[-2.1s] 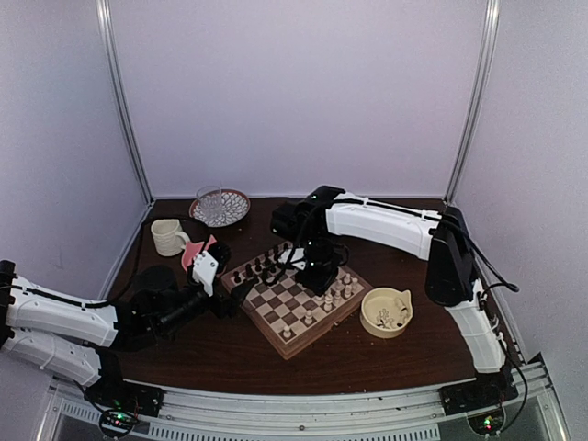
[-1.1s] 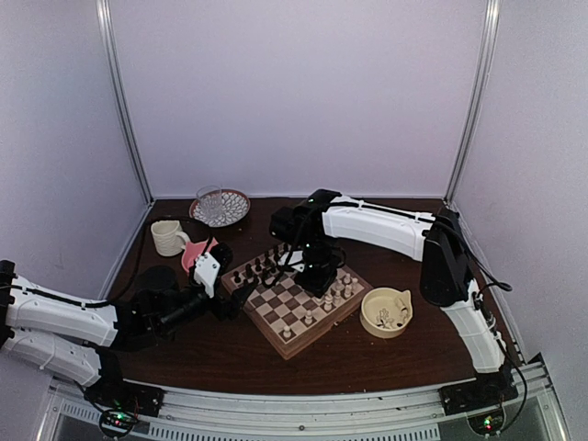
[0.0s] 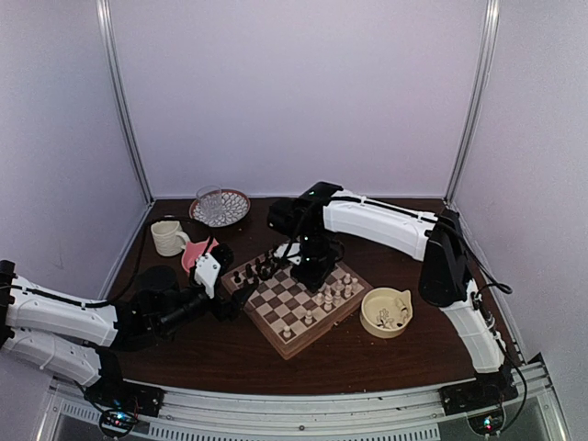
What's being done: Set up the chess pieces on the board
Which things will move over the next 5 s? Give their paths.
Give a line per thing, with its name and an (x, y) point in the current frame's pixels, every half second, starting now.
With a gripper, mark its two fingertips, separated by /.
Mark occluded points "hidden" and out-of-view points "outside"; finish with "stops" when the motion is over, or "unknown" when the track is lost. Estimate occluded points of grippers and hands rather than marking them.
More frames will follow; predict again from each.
robot's left gripper: (233, 260)/(257, 284) (228, 256)/(259, 284) (226, 246)/(260, 269) (225, 249)/(259, 271) (221, 248)/(255, 268) (221, 248)/(256, 269) (221, 248)/(256, 269) (224, 250)/(258, 271) (251, 263)/(277, 292) (265, 273)/(284, 304) (272, 282)/(284, 303)
robot's right gripper: (315, 290)/(319, 283) (335, 268)/(340, 261) (380, 291)/(386, 286) (386, 292)/(392, 289) (390, 301)/(396, 297) (393, 302)/(400, 297) (386, 307)/(391, 304) (381, 297)/(385, 294) (378, 287)/(382, 284) (342, 269)/(345, 266) (300, 275)/(303, 272)

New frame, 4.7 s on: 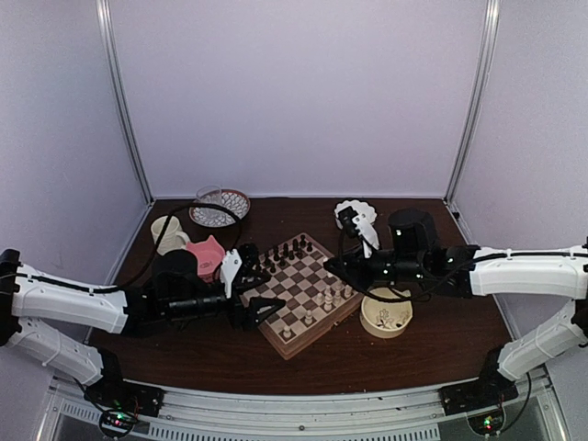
robot's left gripper: (270, 278)/(284, 303) (276, 282)/(288, 302) (277, 284)/(289, 303) (283, 286)/(289, 298) (285, 292)/(287, 297) (281, 283)/(289, 300) (275, 278)/(287, 296) (277, 287)/(281, 292) (276, 285)/(280, 291) (280, 292)/(283, 298) (284, 291)/(288, 298)
robot's right gripper: (325, 266)/(328, 264) (295, 278)/(297, 276) (279, 285)/(281, 282) (277, 284)/(279, 281) (277, 284)/(279, 281) (276, 285)/(279, 282) (273, 287)/(276, 284) (272, 283)/(275, 280) (274, 287)/(286, 276) (282, 283)/(294, 274) (282, 294)/(291, 288)

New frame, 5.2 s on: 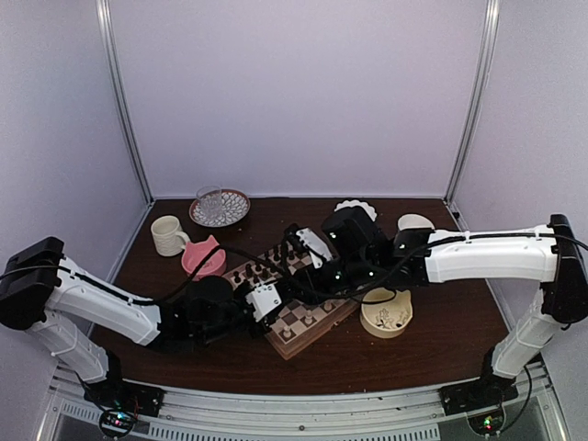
robot's left gripper: (287, 293)/(290, 300) (279, 280)/(294, 310) (257, 263)/(282, 291) (217, 248)/(251, 263) (215, 248)/(249, 261) (215, 248)/(249, 261) (215, 248)/(249, 261) (215, 248)/(249, 261) (215, 248)/(249, 261) (215, 248)/(249, 261) (218, 250)/(252, 266)
robot's right gripper: (284, 292)/(290, 288) (288, 292)/(291, 291) (296, 285)/(298, 283) (296, 303)/(298, 301) (296, 316)/(298, 314) (296, 321)/(298, 319) (296, 321)/(298, 319) (296, 323)/(298, 321) (294, 326)/(299, 320) (294, 323)/(299, 316) (312, 289)/(322, 278)

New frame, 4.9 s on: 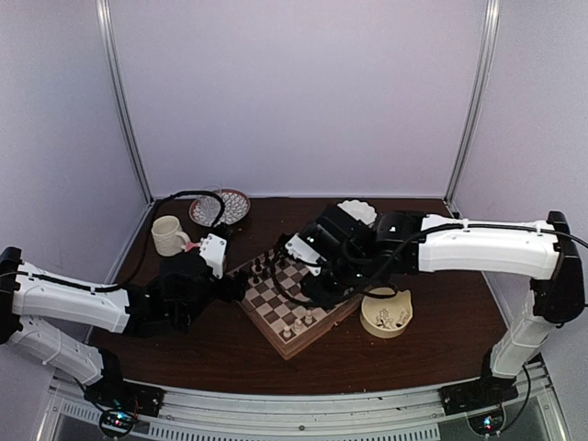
tall white chess piece: (401, 316) (401, 316) hidden hidden hidden hidden (391, 315) (389, 313) (389, 307) (383, 282) (349, 278)
robot's left gripper: (217, 249)/(251, 264) (228, 254)/(259, 274) (231, 256)/(262, 276) (231, 256)/(262, 277) (230, 256)/(261, 277) (230, 257)/(260, 278) (230, 257)/(260, 278) (230, 257)/(260, 278) (230, 256)/(261, 277) (237, 259)/(265, 281) (257, 267)/(282, 292)
robot's right gripper: (304, 292)/(313, 282) (372, 295)/(382, 287) (374, 306)/(385, 300) (367, 316)/(380, 309) (387, 319)/(400, 310) (400, 315)/(412, 306) (389, 305)/(400, 297) (383, 306)/(394, 298) (385, 302)/(389, 299) (383, 274)/(387, 271) (347, 249)/(350, 247)

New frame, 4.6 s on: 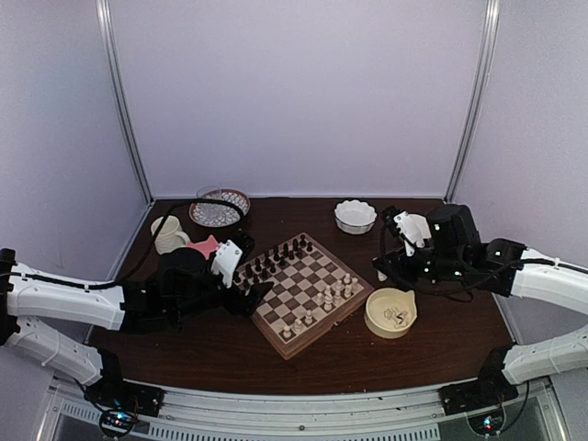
tall white chess piece: (381, 274) (337, 280) (296, 286) (288, 288) (286, 285) (287, 287) (288, 286) hidden hidden (311, 293) hidden
robot's left gripper: (245, 260)/(272, 284) (262, 268)/(285, 292) (285, 282)/(298, 301) (294, 291)/(299, 302) (293, 292)/(296, 297) (294, 296)/(297, 301) (297, 297)/(300, 302) (297, 300)/(299, 305) (281, 280)/(298, 303) (257, 263)/(278, 283) (256, 264)/(277, 284)
robot's right gripper: (374, 264)/(378, 262) (327, 251)/(329, 250) (292, 279)/(294, 277) (284, 285)/(286, 283) (287, 287)/(294, 277) (289, 288)/(298, 277) (288, 290)/(295, 282) (288, 290)/(291, 286) (298, 282)/(301, 278) (317, 290)/(320, 287) (315, 303)/(318, 300)

